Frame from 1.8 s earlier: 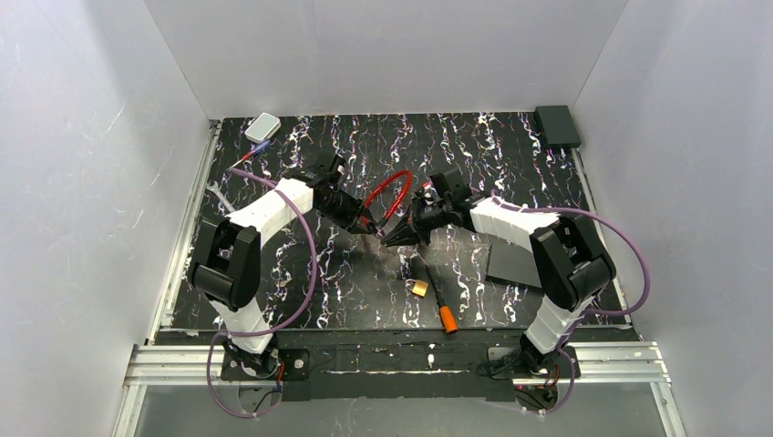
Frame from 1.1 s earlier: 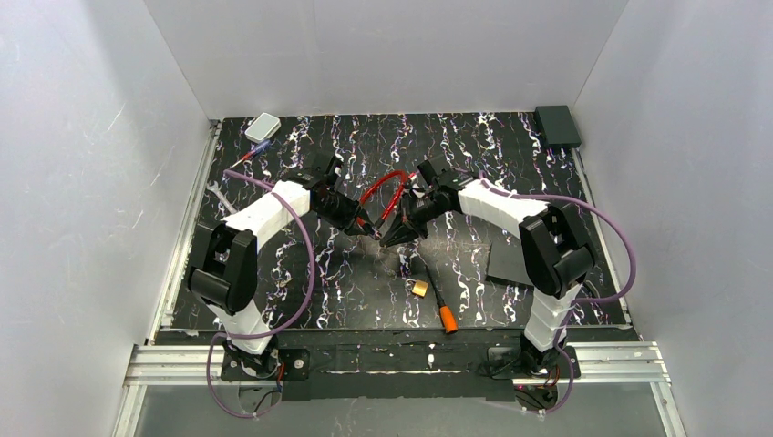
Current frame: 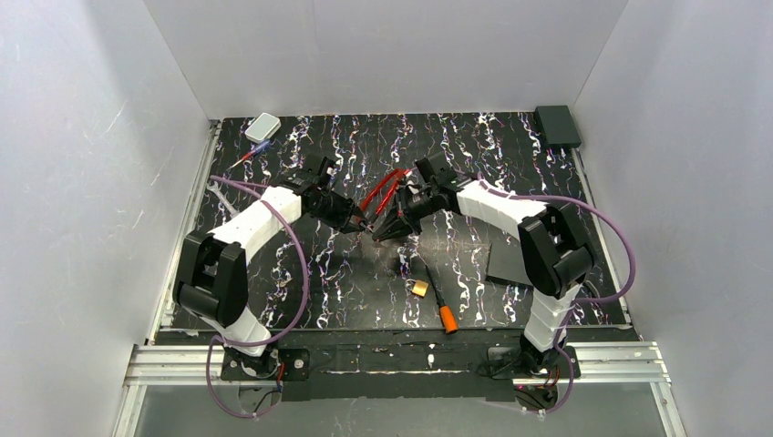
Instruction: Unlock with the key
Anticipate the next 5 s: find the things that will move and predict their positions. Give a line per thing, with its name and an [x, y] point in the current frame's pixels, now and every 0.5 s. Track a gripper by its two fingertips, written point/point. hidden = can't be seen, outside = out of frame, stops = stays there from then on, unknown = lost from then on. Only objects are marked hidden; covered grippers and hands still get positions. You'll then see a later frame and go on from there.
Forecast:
red cable lock: [380, 199] [367, 204] [368, 205] [371, 203] [368, 202] [362, 202] [358, 208] [359, 211] [363, 208] stops
robot's left gripper: [365, 228]/[367, 223] [364, 234]/[366, 230] [361, 232]/[364, 227] [362, 234]/[363, 229] [361, 231]/[362, 227] [357, 233]/[359, 228] [358, 237]/[359, 232] [357, 235]/[359, 230] [361, 225]/[362, 220] [377, 231]/[377, 231] [368, 243]/[378, 217]

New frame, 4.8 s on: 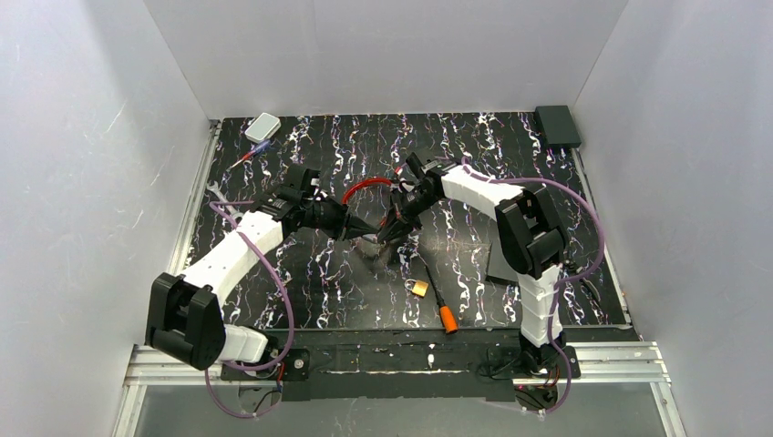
red cable lock: [368, 208] [368, 210] [368, 207] [367, 204] [365, 203] [366, 200] [365, 197] [359, 189] [356, 184] [359, 171] [361, 144]
small metal key: [380, 239] [380, 242] [379, 240] [376, 234] [371, 232] [373, 228] [375, 225] [377, 224] [378, 224] [378, 215] [371, 193]
robot's left gripper: [377, 231]/[377, 231] [364, 244]/[375, 214] [356, 237]/[366, 210] [359, 241]/[369, 219] [367, 230]/[369, 226] [366, 226]/[369, 221] [366, 227]/[369, 223] [367, 223]/[370, 219] [368, 222]/[371, 218] [370, 205]/[373, 200] [359, 176]/[361, 171]
robot's right gripper: [379, 241]/[379, 241] [380, 242]/[380, 242] [379, 240]/[379, 240] [376, 235]/[376, 235] [374, 232]/[374, 232] [375, 228]/[375, 228] [380, 231]/[380, 231] [382, 227]/[382, 227] [383, 225]/[383, 225] [384, 208]/[384, 208] [367, 189]/[367, 189]

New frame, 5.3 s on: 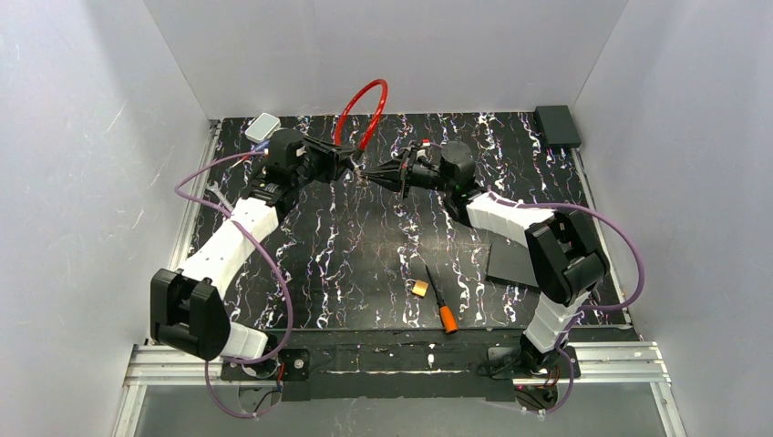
red cable lock: [360, 123] [348, 122] [345, 125] [367, 141] [374, 154] [372, 165] [368, 177] stops
small metal key: [361, 176] [369, 176] [370, 175] [353, 176] [359, 187] [357, 194] [351, 200] hidden hidden [361, 200] [366, 197]
robot's left gripper: [354, 156]/[355, 151] [339, 145]/[339, 140] [348, 158]/[349, 153] [347, 165]/[349, 160] [352, 174]/[354, 169] [353, 189]/[355, 185] stops
robot's right gripper: [364, 172]/[364, 172] [364, 152]/[364, 152] [371, 138]/[362, 167] [404, 158]/[415, 183] [388, 163]/[407, 182] [371, 167]/[393, 170] [350, 204]/[365, 192] [354, 210]/[365, 201] [356, 206]/[360, 202] [361, 199]/[363, 198] [362, 197]/[374, 197]

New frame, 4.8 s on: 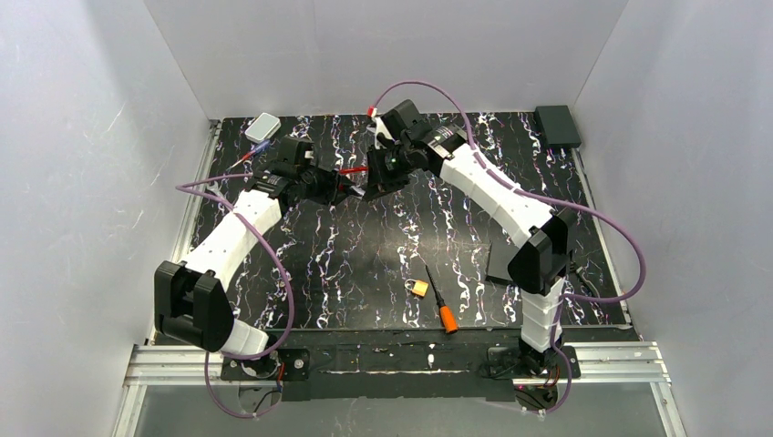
red cable lock: [366, 180] [367, 182] [368, 191] [368, 198] [370, 199] [370, 199] [372, 197] [376, 193] [379, 195] [376, 191] [373, 193]
small metal key: [365, 197] [368, 198] [372, 209] [375, 219] [376, 220] [377, 223] [375, 225] [363, 229] [343, 235] [332, 232] [324, 238]
robot's left gripper: [353, 190]/[355, 185] [354, 189]/[356, 184] [357, 199]/[359, 194] [359, 207]/[361, 202] [362, 208]/[363, 203] [362, 213]/[364, 208] [363, 213]/[365, 208] [352, 213]/[355, 209] [334, 227]/[338, 224] [317, 214]/[321, 211] [318, 224]/[322, 221]
robot's right gripper: [366, 197]/[369, 197] [367, 191]/[387, 193] [398, 173]/[418, 190] [377, 186]/[391, 209] [374, 201]/[379, 209] [379, 204]/[380, 206] [392, 204]/[393, 206] [408, 205]/[410, 206] [419, 208]/[420, 209] stops

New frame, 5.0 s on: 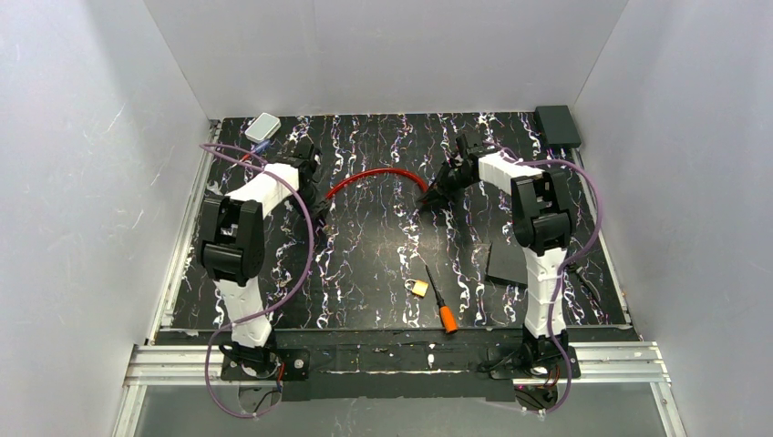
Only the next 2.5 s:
small metal key: [324, 238] [319, 252] [312, 252] stops
robot's left gripper: [318, 223]/[322, 221] [313, 225]/[323, 218] [300, 225]/[326, 207] [280, 216]/[310, 198] [266, 227]/[298, 210] [261, 238]/[293, 223]
robot's right gripper: [421, 201]/[422, 203] [419, 198]/[427, 206] [417, 185]/[436, 200] [416, 163]/[442, 174] [414, 163]/[448, 164] [434, 185]/[468, 186]

